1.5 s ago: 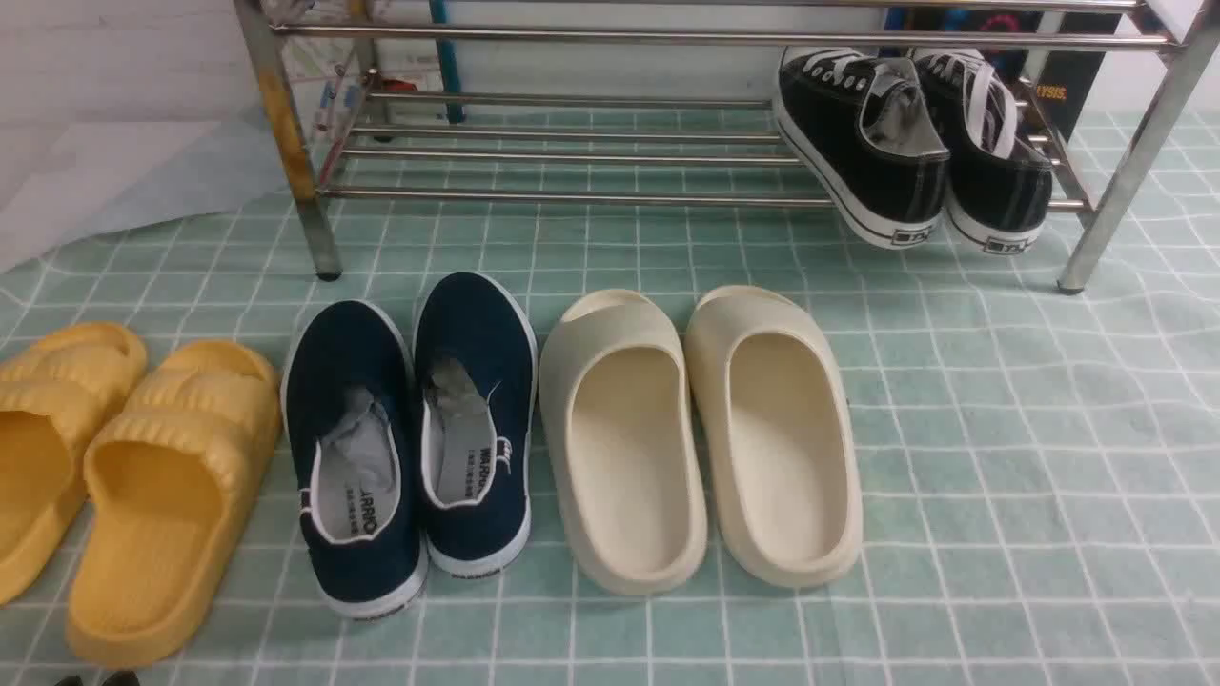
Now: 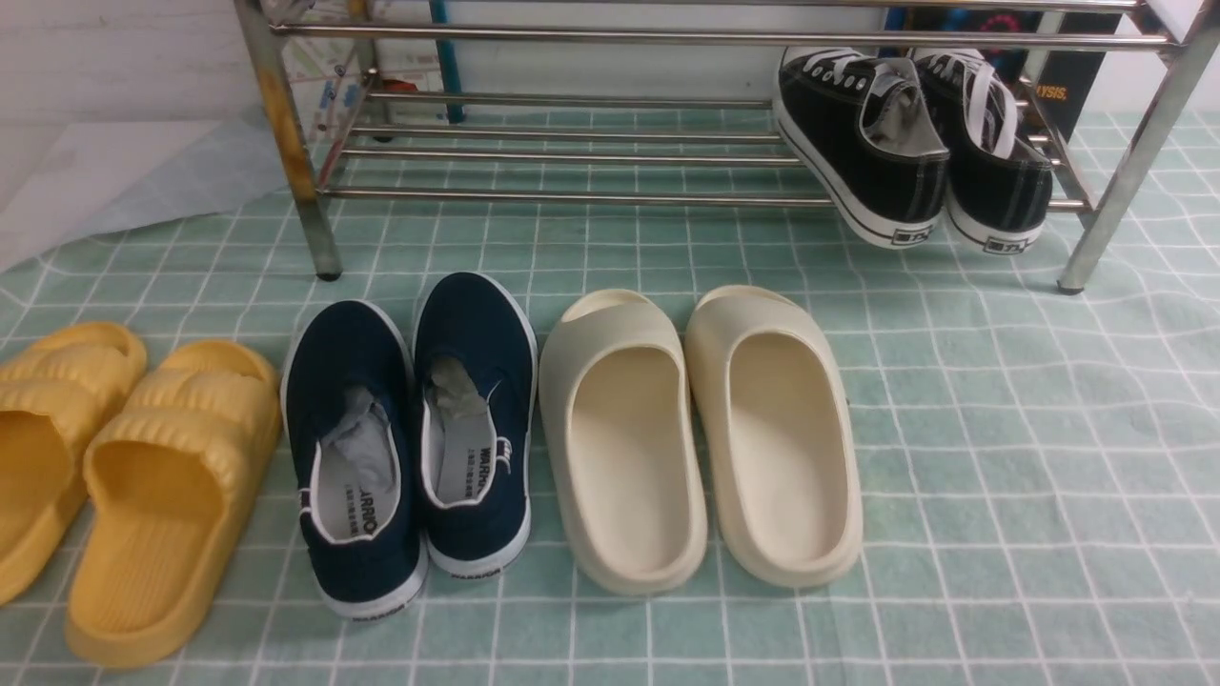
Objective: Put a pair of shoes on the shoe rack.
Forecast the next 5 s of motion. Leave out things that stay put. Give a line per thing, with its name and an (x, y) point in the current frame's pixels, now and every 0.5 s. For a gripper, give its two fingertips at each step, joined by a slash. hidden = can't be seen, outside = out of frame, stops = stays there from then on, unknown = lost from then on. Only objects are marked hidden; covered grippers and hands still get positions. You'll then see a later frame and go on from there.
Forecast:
navy slip-on shoe: (355, 457) (355, 457) (355, 457) (351, 458) (341, 460) (342, 437) (386, 314) (430, 192) (456, 116) (456, 126) (456, 127)
robot's left gripper: outside outside (314, 420)/(314, 420) (350, 488)/(386, 473) (294, 508)/(338, 497) (290, 425)/(297, 425) (402, 229)/(407, 228) (440, 145)/(445, 143) (435, 133)/(440, 132) (436, 121)/(450, 117) (392, 101)/(446, 88)

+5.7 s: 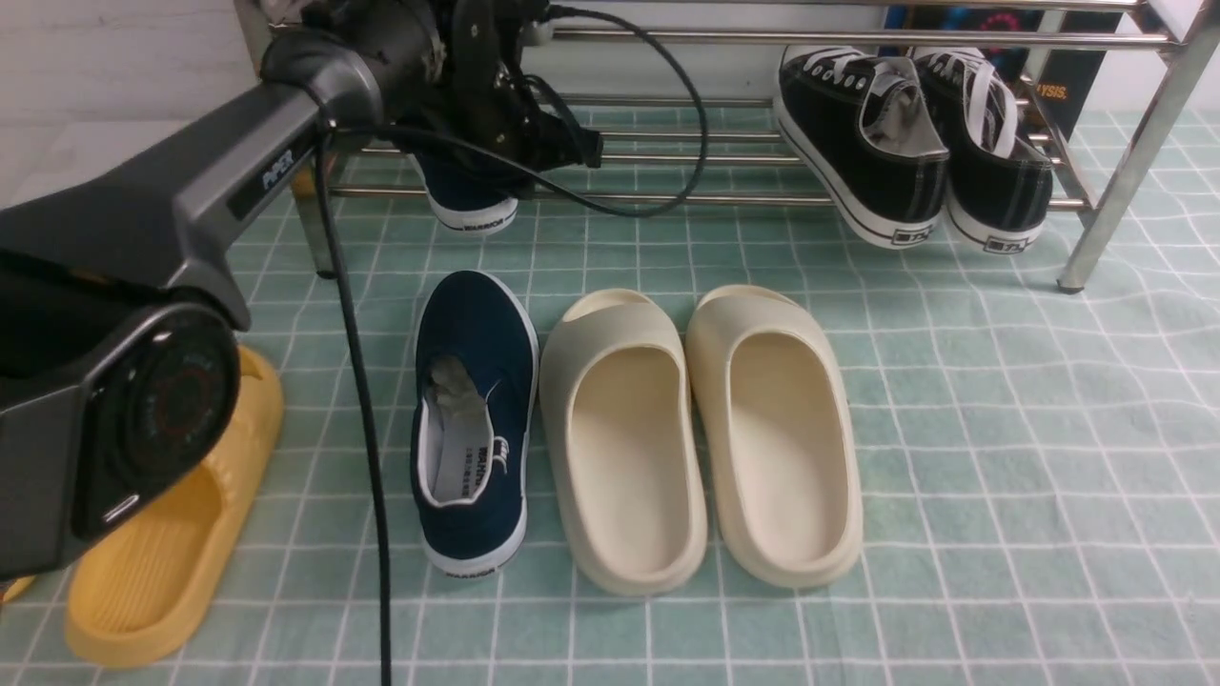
navy slip-on shoe: (457, 132) (449, 135) (441, 139) stops
navy slip-on shoe: (475, 423) (475, 423) (475, 423) (475, 423) (466, 404) (489, 298) (548, 168) (554, 141) (553, 149) stops
robot's left gripper: (550, 183)/(550, 183) (482, 165)/(482, 165) (484, 113)/(484, 113) (438, 400)/(438, 400) (421, 473)/(460, 467) (443, 279)/(443, 279) (539, 191)/(540, 191) (535, 171)/(535, 171) (520, 155)/(548, 149) (486, 130)/(518, 123) (454, 20)/(464, 18)

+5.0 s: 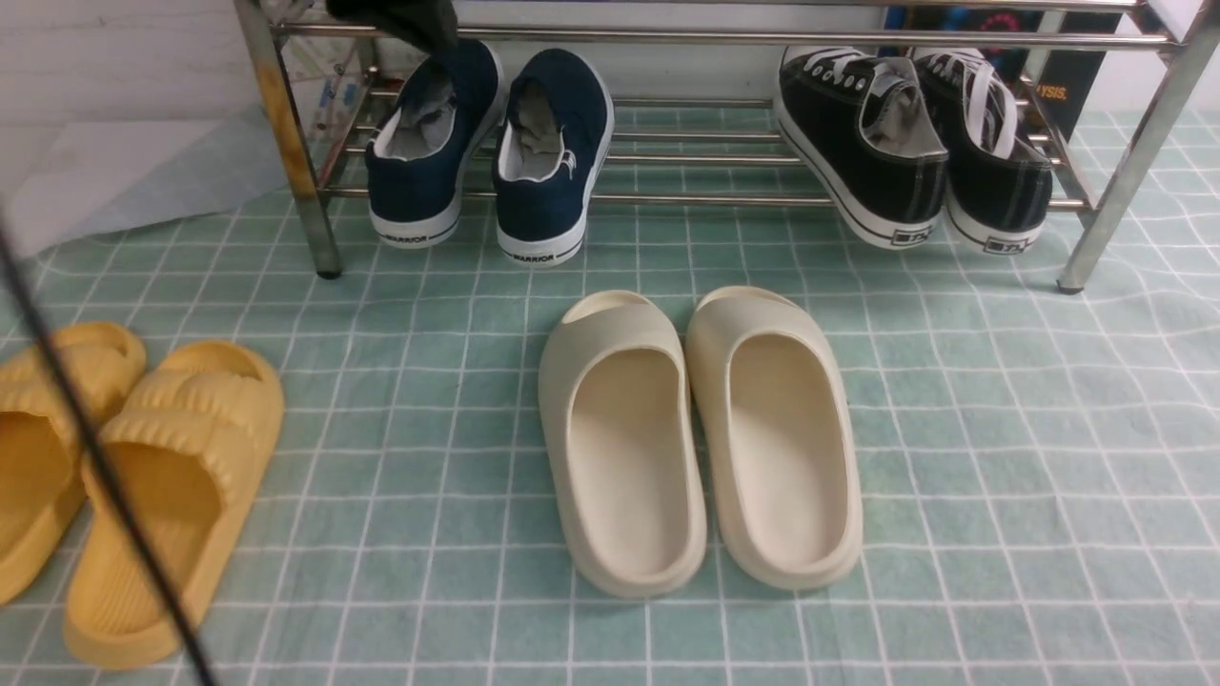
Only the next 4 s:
robot's left gripper: (454, 20)/(464, 18) (169, 151)/(177, 149) (99, 582)/(99, 582) (127, 650)/(127, 650) outside stops

